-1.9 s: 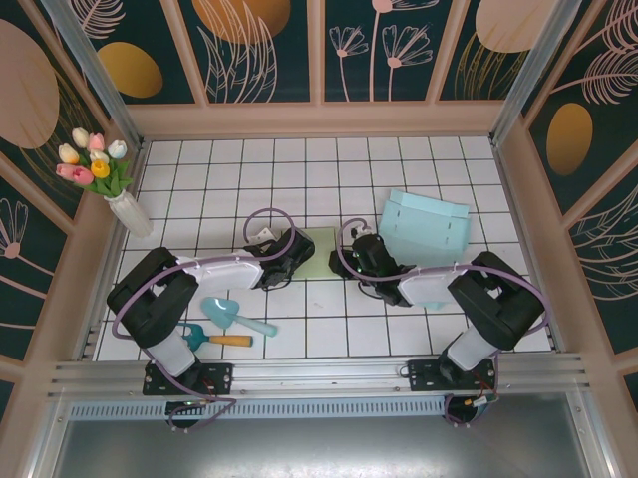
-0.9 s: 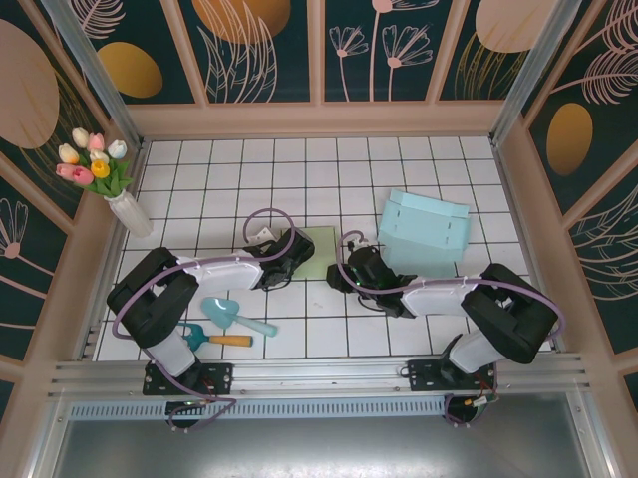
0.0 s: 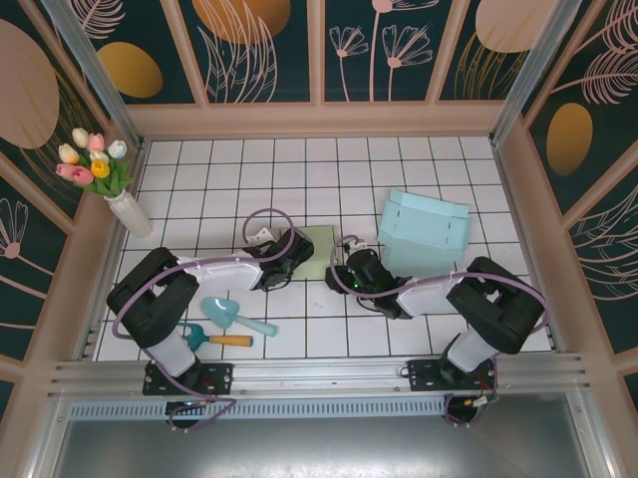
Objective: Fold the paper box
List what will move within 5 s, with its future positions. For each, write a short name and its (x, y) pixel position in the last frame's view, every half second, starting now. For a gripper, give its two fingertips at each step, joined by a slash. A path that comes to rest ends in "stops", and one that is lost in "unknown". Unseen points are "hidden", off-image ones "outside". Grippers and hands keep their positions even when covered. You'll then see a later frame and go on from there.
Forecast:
robot's right gripper: (329, 272)/(339, 271) (333, 273)/(342, 272) (334, 271)/(341, 270) (333, 269)/(340, 267) (333, 269)/(340, 267) (333, 269)/(341, 267) (334, 268)/(341, 266) (333, 269)/(341, 268) (333, 268)/(342, 267) (333, 264)/(341, 263) (334, 259)/(347, 258)

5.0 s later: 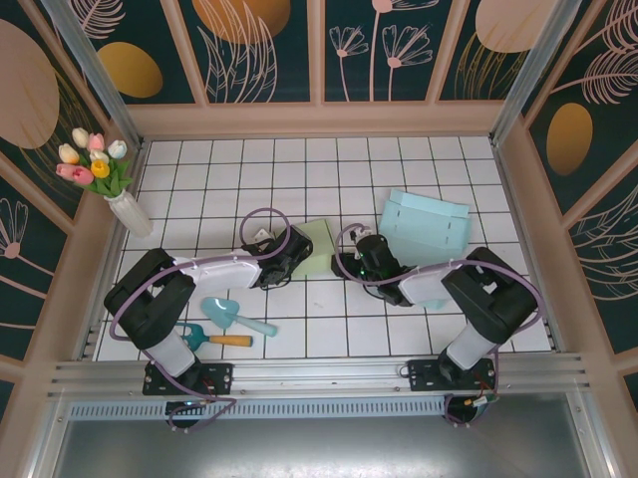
robot's right gripper: (335, 259)/(347, 257) (329, 260)/(341, 259) (330, 262)/(338, 260) (330, 262)/(338, 261) (330, 261)/(338, 260) (333, 259)/(339, 257) (332, 257)/(338, 255) (331, 255)/(340, 254) (332, 253)/(332, 253) (325, 251)/(325, 251) (337, 247)/(338, 247)

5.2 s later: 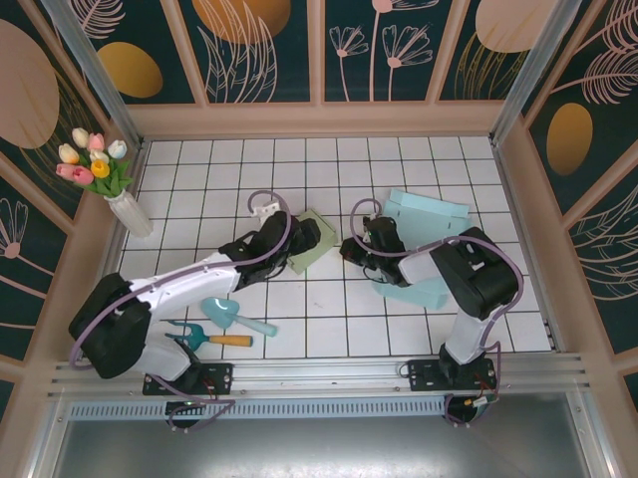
robot's left gripper: (282, 239)/(311, 228) (286, 199)/(316, 203) (313, 213)/(333, 217) (312, 214)/(332, 214) (292, 201)/(316, 201) (299, 212)/(319, 212) (293, 218)/(313, 213) (267, 242)/(288, 236) (266, 247)/(286, 241) (283, 258)/(301, 253) (281, 248)/(301, 241)
robot's right gripper: (342, 247)/(342, 248) (340, 242)/(341, 242) (337, 239)/(338, 239) (337, 238)/(337, 238) (336, 238)/(337, 238) (331, 233)/(331, 234) (336, 235)/(336, 235) (343, 266)/(343, 266) (327, 276)/(328, 277) (320, 277)/(321, 277) (310, 280)/(310, 280)

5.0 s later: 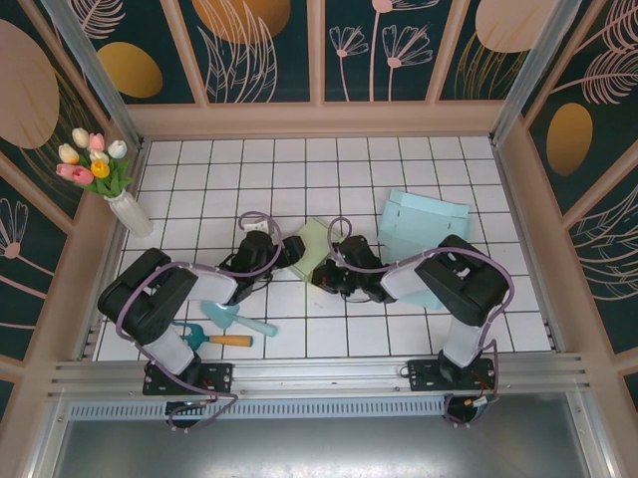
light green paper box: (311, 249) (312, 246) (311, 246) (311, 245) (303, 229) (290, 212) (273, 209) stops
light blue flat box blank: (421, 248) (421, 248) (421, 248) (421, 248) (421, 248) (421, 248) (421, 248) (421, 248) (424, 251) (426, 252) (410, 256)
robot's left gripper: (281, 249)/(301, 243) (259, 249)/(282, 241) (267, 258)/(284, 250) (281, 264)/(297, 255) (283, 237)/(301, 228) (253, 208)/(272, 197) (225, 201)/(244, 188) (248, 212)/(270, 204) (254, 226)/(275, 220) (257, 227)/(279, 222) (254, 232)/(276, 227)
robot's right gripper: (311, 280)/(311, 280) (329, 268)/(335, 269) (336, 216)/(351, 216) (331, 224)/(345, 223) (328, 226)/(340, 226) (300, 205)/(311, 206) (291, 201)/(303, 202) (360, 199)/(376, 203) (379, 207)/(395, 211) (385, 208)/(401, 213) (374, 223)/(376, 223)

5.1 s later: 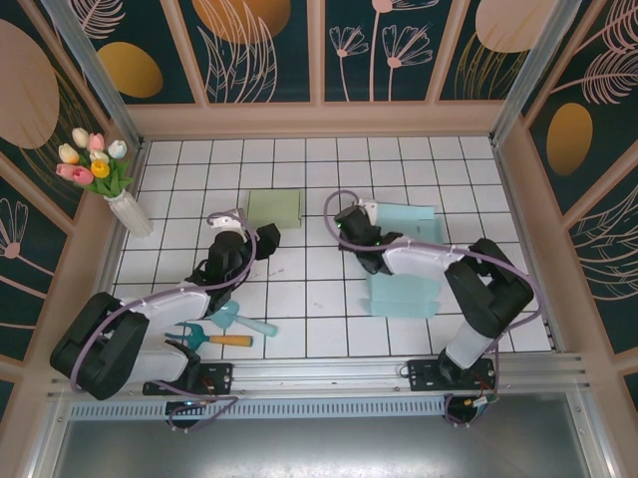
light blue flat box blank: (404, 258) (387, 268) (381, 272) (382, 272) (372, 275) (352, 278) (336, 274) (329, 273) (330, 274) (329, 274) (325, 271)
robot's left gripper: (251, 231)/(273, 226) (250, 246)/(271, 240) (306, 242)/(330, 238) (315, 247)/(340, 245) (313, 250)/(321, 250) (296, 240)/(296, 240) (285, 241)/(285, 241) stops
robot's right gripper: (355, 230)/(357, 230) (337, 224)/(354, 225) (383, 229)/(400, 233) (379, 236)/(396, 239) (378, 236)/(395, 240) (369, 227)/(385, 223) (354, 232)/(361, 215) (367, 231)/(371, 213) (361, 231)/(362, 217) (359, 231)/(360, 227) (358, 231)/(358, 231)

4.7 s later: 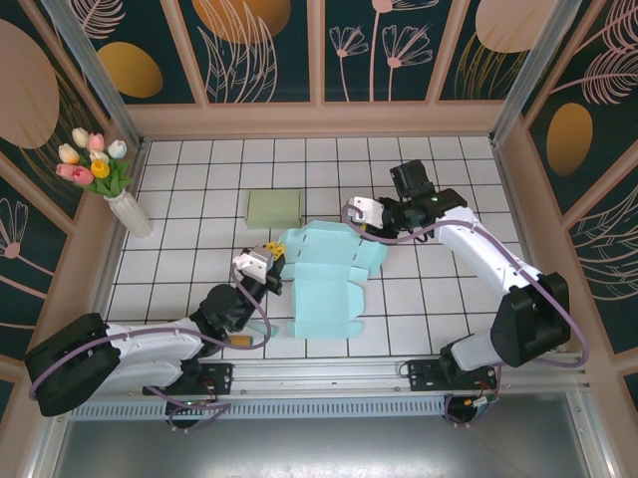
light blue flat box blank: (329, 275) (322, 269) (323, 267) (323, 264) (324, 262) (323, 262) (322, 261) (322, 261) (322, 260) (321, 258) (322, 255)
robot's left gripper: (282, 244)/(282, 244) (272, 236)/(281, 238) (285, 220)/(293, 221) (305, 224)/(319, 224) (293, 214)/(308, 215) (315, 220)/(323, 222) (311, 216)/(320, 218) (299, 245)/(310, 248) (280, 236)/(298, 238) (274, 235)/(297, 235) (297, 238)/(316, 239)

